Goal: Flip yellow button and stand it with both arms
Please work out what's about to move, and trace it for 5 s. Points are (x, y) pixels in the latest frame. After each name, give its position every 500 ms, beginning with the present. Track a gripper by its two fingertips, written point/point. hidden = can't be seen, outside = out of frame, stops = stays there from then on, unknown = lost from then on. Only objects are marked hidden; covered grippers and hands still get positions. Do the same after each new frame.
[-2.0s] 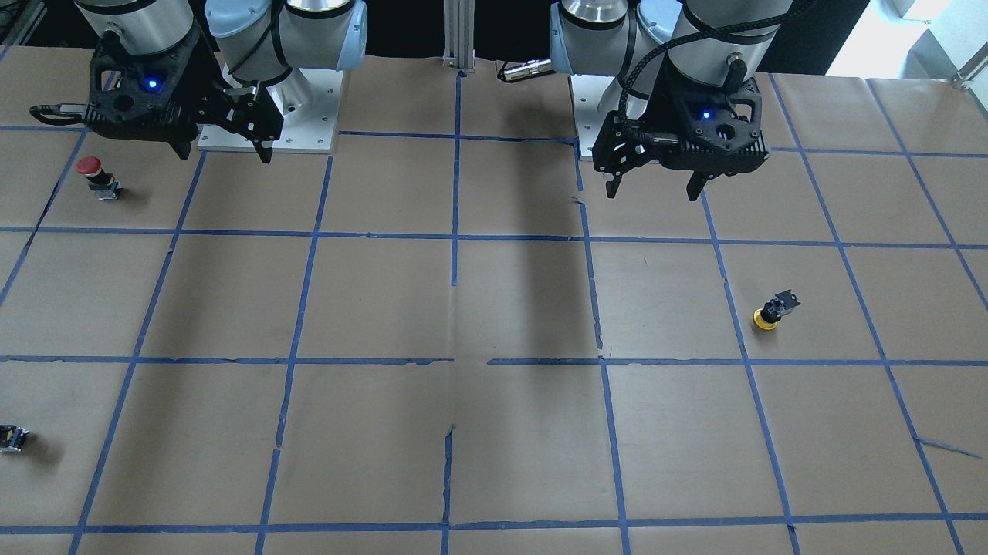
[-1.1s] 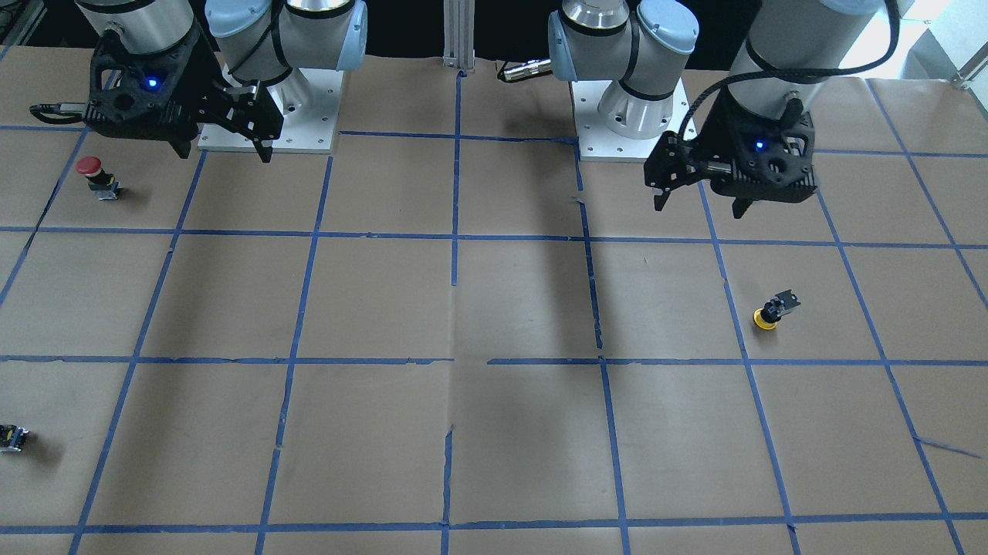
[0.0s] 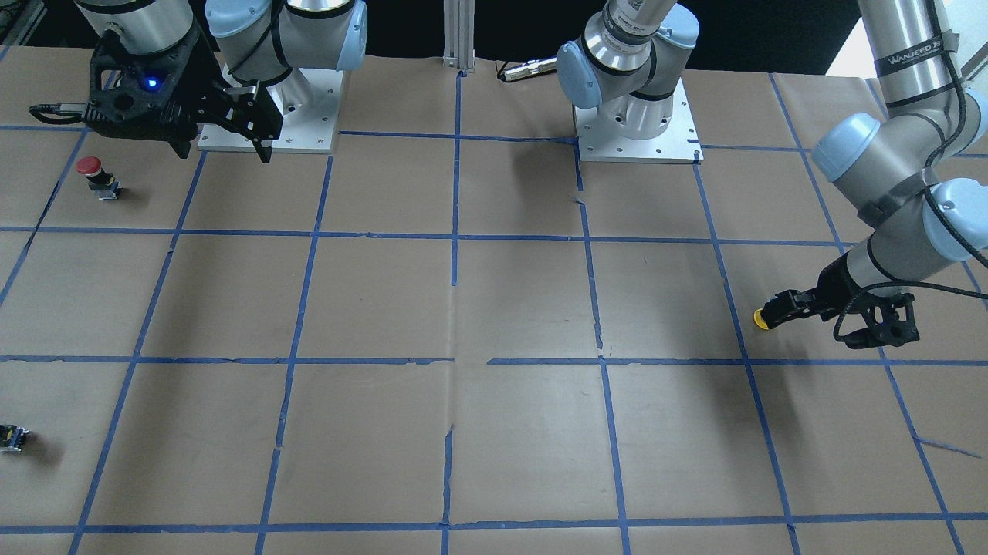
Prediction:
yellow push button: (775, 310) (775, 310) (775, 310) (775, 310) (712, 310) (610, 299) (499, 254) (435, 200) (381, 144) (365, 129) (356, 119)
robot's left gripper: (816, 316)/(767, 323) (809, 307)/(763, 314) (801, 301)/(770, 307) (788, 302)/(768, 305) (756, 301)/(737, 302) (632, 300)/(618, 294) (517, 259)/(514, 247) (441, 201)/(445, 181) (385, 142)/(392, 116) (366, 124)/(373, 96) (361, 124)/(368, 96)
robot's right gripper: (265, 157)/(190, 153) (265, 155)/(189, 152) (265, 154)/(190, 150) (265, 153)/(190, 149) (263, 153)/(187, 150) (253, 152)/(176, 148) (262, 160)/(196, 159) (271, 158)/(233, 157) (296, 142)/(279, 143) (315, 143)/(300, 138) (315, 116)/(299, 109)

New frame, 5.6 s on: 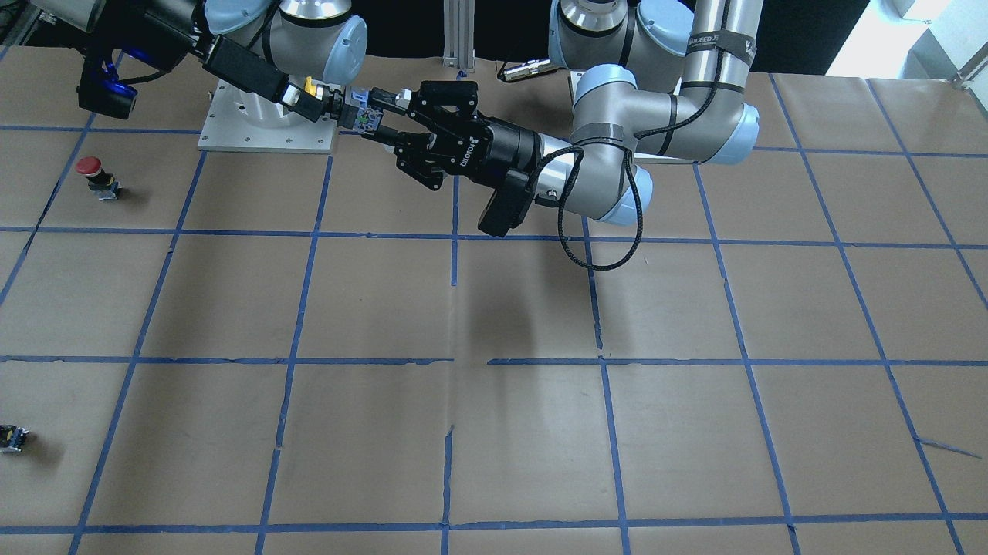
yellow push button: (344, 108) (343, 107) (319, 116) (279, 131) (240, 146) (183, 174) (139, 208) (101, 244) (69, 276) (63, 287) (58, 291)
robot's left gripper: (361, 124)/(369, 96) (361, 123)/(369, 95) (364, 132)/(378, 77) (370, 158)/(358, 86) (424, 221)/(372, 161) (553, 218)/(481, 199) (683, 188)/(608, 190) (702, 183)/(625, 185) (706, 181)/(629, 182) (712, 178)/(634, 180) (714, 178)/(636, 180)
robot's right gripper: (320, 112)/(307, 105) (324, 111)/(317, 107) (324, 111)/(316, 107) (284, 121)/(277, 118) (226, 148)/(212, 146) (155, 184)/(133, 185) (105, 232)/(79, 231) (62, 271)/(41, 264) (36, 289)/(18, 276) (47, 301)/(29, 287) (45, 293)/(26, 279)

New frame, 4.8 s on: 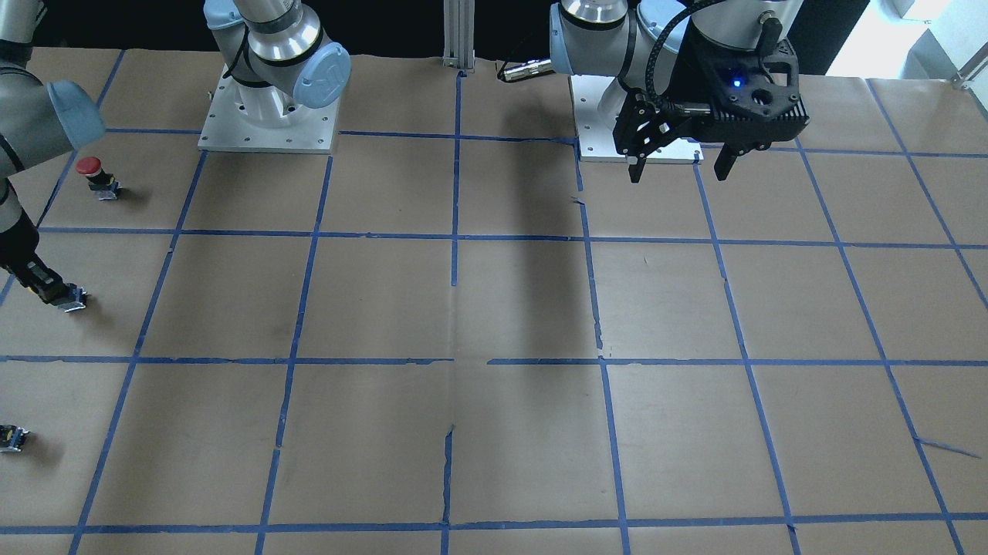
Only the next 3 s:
robot's right gripper: (49, 298)/(31, 284) (41, 292)/(21, 276) (48, 295)/(7, 264) (67, 267)/(13, 237) (150, 194)/(84, 178) (217, 138)/(140, 132) (248, 144)/(171, 142)

